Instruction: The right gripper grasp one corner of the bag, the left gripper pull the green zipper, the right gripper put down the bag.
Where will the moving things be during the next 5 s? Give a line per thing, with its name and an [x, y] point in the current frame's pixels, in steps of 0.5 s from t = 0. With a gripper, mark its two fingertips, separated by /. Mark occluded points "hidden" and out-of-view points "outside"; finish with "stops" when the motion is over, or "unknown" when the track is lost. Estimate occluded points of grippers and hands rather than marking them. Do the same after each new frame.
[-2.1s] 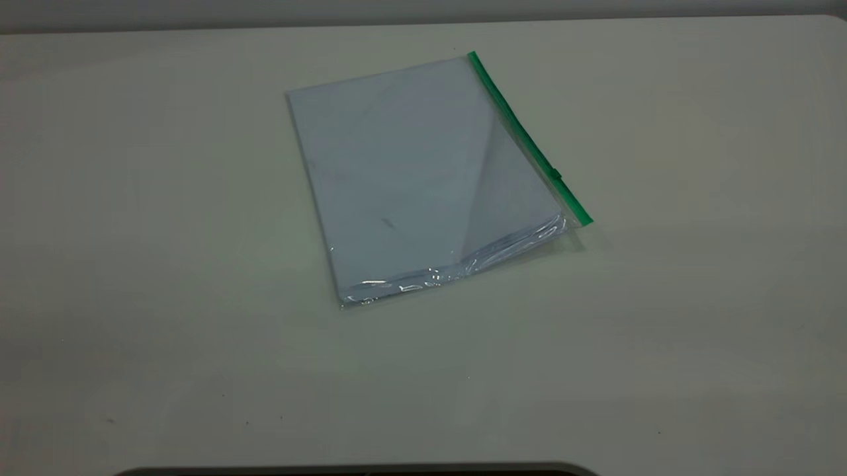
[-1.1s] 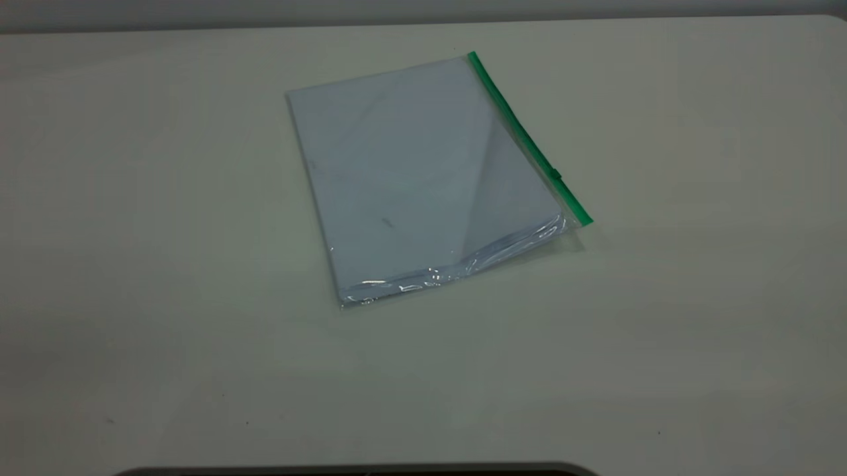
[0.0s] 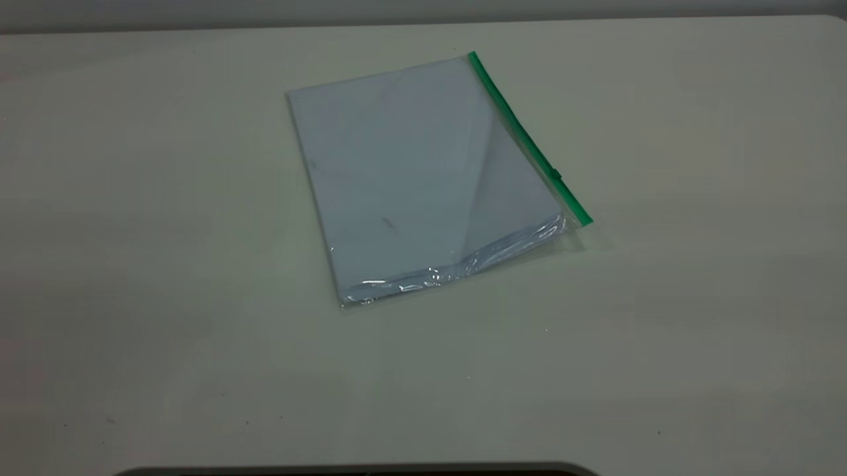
clear plastic bag with green zipper: [425, 177] [425, 177] [425, 177] [425, 177] [425, 177] [425, 177] [440, 202] [455, 229] [450, 227] [413, 184] [412, 194]
robot's left gripper: outside outside outside outside outside outside outside outside outside outside outside/[442, 0]
robot's right gripper: outside outside [677, 128]/[718, 155] [602, 198]/[635, 222] [563, 227]/[592, 249] [547, 212]/[575, 233] [535, 215]/[552, 226] [538, 237]/[539, 238] [623, 128]/[625, 128] [523, 100]/[525, 99] [522, 109]/[524, 107]

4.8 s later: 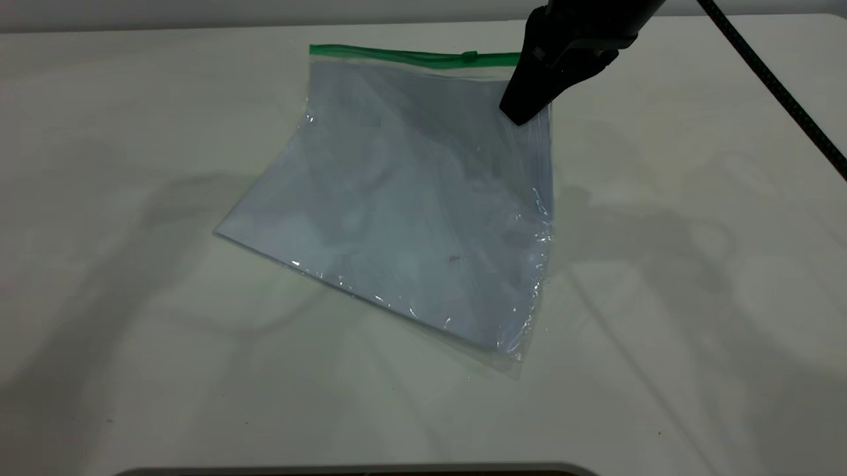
clear plastic bag with green zipper: [412, 193] [412, 194] [412, 194] [414, 193] [444, 181] [451, 168] [437, 157] [429, 157] [449, 172] [459, 187] [458, 199]
robot's left gripper: outside [467, 11]/[473, 35] [482, 47]/[488, 67] [484, 51]/[486, 57] [496, 37]/[497, 40] [464, 25]/[466, 27] [385, 27]/[387, 29] [279, 25]/[281, 27] [248, 27]/[250, 29] outside outside
robot's right gripper: [523, 109]/[525, 108] [522, 109]/[524, 108] [522, 110]/[523, 109] [524, 104]/[525, 103] [565, 74]/[567, 73] [577, 57]/[579, 56] [574, 50]/[576, 49] [580, 52]/[581, 51] [583, 53]/[584, 52] [590, 60]/[605, 50] outside

